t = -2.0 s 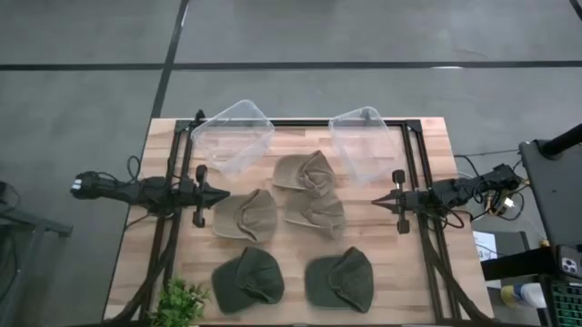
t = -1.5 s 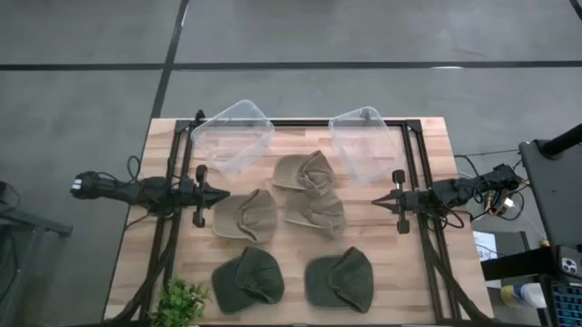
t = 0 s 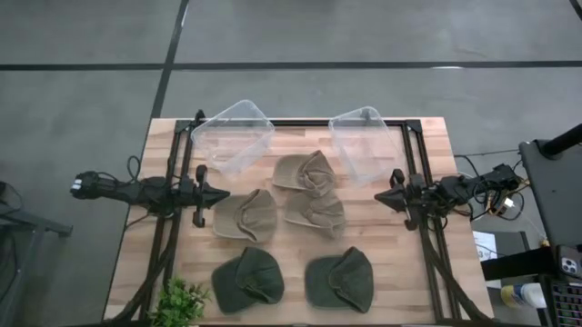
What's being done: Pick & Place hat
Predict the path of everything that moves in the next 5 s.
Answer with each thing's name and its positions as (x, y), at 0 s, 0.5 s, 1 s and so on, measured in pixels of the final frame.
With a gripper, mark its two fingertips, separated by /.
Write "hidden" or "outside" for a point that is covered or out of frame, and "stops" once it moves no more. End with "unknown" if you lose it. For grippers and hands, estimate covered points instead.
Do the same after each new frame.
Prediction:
robot's right gripper: (375, 198)/(375, 198) (375, 206)/(375, 206) (368, 202)/(368, 202) (363, 211)/(362, 209) (346, 216)/(344, 208) (317, 237)/(317, 227) (310, 239)/(310, 229) (310, 230)/(310, 221) (310, 221)/(310, 220) (315, 225)/(315, 224) (319, 222)/(319, 221)

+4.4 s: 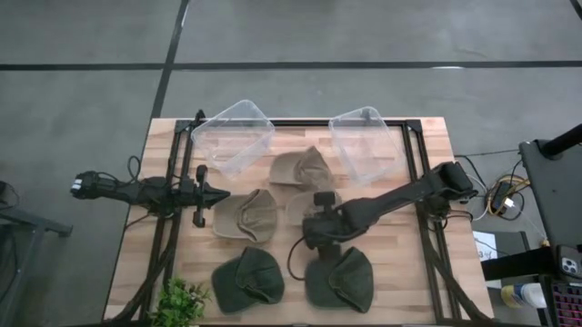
tan baseball cap: (315, 210) (315, 206) (320, 184) (339, 144) (358, 122) (364, 122) (367, 132) (368, 140) (365, 147) (364, 150) (364, 152)
robot's right gripper: (315, 225)/(315, 224) (317, 222)/(317, 222) (324, 197)/(324, 197) (335, 156)/(336, 155) (352, 128)/(352, 128) (351, 130)/(351, 129) (348, 137)/(348, 137) (351, 145)/(352, 144) (349, 145)/(351, 144) (333, 154)/(337, 146) (309, 175)/(309, 165)

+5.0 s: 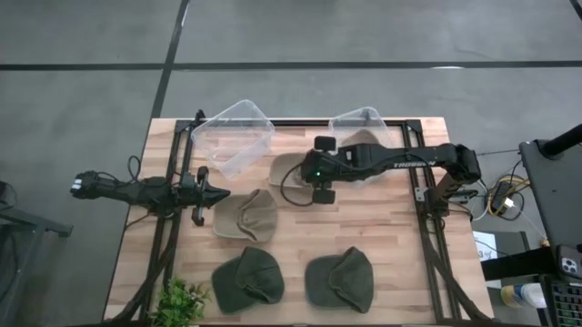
tan baseball cap: (301, 171) (301, 171) (301, 171) (301, 171) (301, 170) (301, 169) (301, 168) (302, 158) (316, 132) (332, 115) (351, 101)
robot's right gripper: (309, 175)/(309, 165) (297, 185)/(297, 176) (294, 195)/(293, 188) (293, 189)/(293, 184) (294, 188)/(294, 183) (296, 187)/(296, 186) (298, 183)/(298, 183) (296, 173)/(296, 172) (315, 144)/(315, 144) (323, 126)/(323, 126) (339, 99)/(340, 99)

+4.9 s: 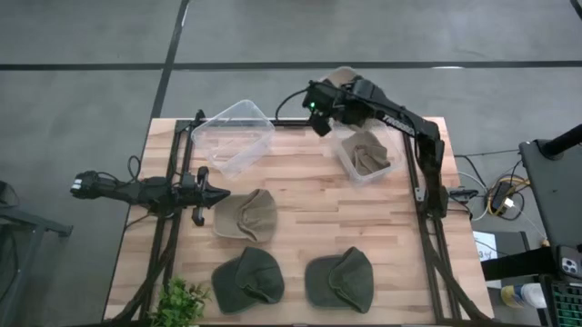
tan baseball cap: (350, 96) (356, 118) (368, 131) (375, 139) (373, 139) (371, 139) (368, 142) (368, 143) (368, 143) (371, 146) (369, 148)
robot's right gripper: (336, 103)/(336, 103) (337, 119)/(337, 119) (368, 132)/(368, 131) (361, 133)/(361, 133) (354, 132)/(355, 132) (348, 141)/(353, 137) (349, 140)/(356, 133) (363, 121)/(370, 114) (371, 118)/(378, 113) (375, 121)/(375, 121) (366, 126)/(366, 126)

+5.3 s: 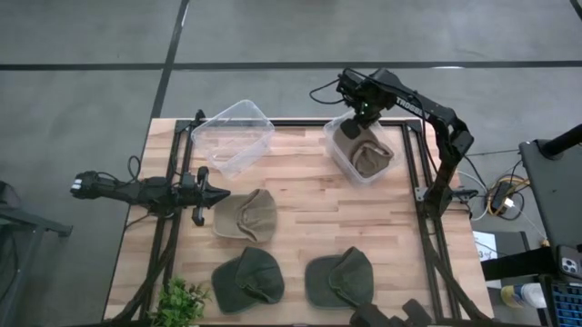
robot's right gripper: (363, 127)/(364, 127) (363, 133)/(363, 132) (360, 134)/(362, 132) (360, 129)/(365, 125) (352, 142)/(355, 136) (347, 174)/(348, 168) (342, 211)/(341, 206) (334, 243)/(333, 233) (334, 257)/(331, 245) (337, 268)/(334, 257) (336, 265)/(336, 262)

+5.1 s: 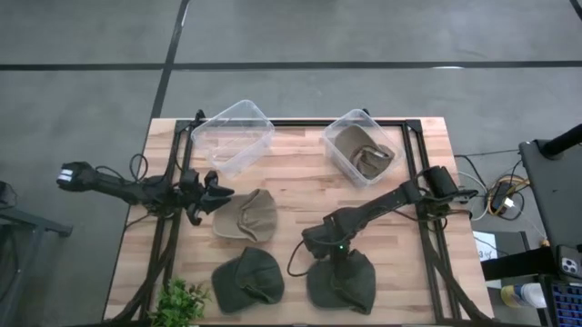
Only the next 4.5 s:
dark green baseball cap: (342, 282) (327, 266) (312, 241) (305, 218) (304, 211) (304, 210) (303, 210) (293, 203) (280, 172) (259, 145)
robot's left gripper: (236, 194)/(234, 200) (237, 187)/(235, 194) (249, 195)/(249, 202) (264, 197)/(265, 204) (278, 199)/(280, 206) (280, 200)/(282, 206) (282, 202)/(283, 202) (273, 198)/(273, 199) (259, 177)/(259, 177) (235, 154)/(235, 154)
robot's right gripper: (336, 264)/(336, 264) (329, 246)/(329, 246) (316, 221)/(316, 220) (312, 203)/(312, 203) (314, 198)/(314, 198) (314, 198)/(314, 198) (312, 197)/(312, 197) (323, 207)/(323, 200) (321, 232)/(320, 223) (322, 232)/(321, 225)

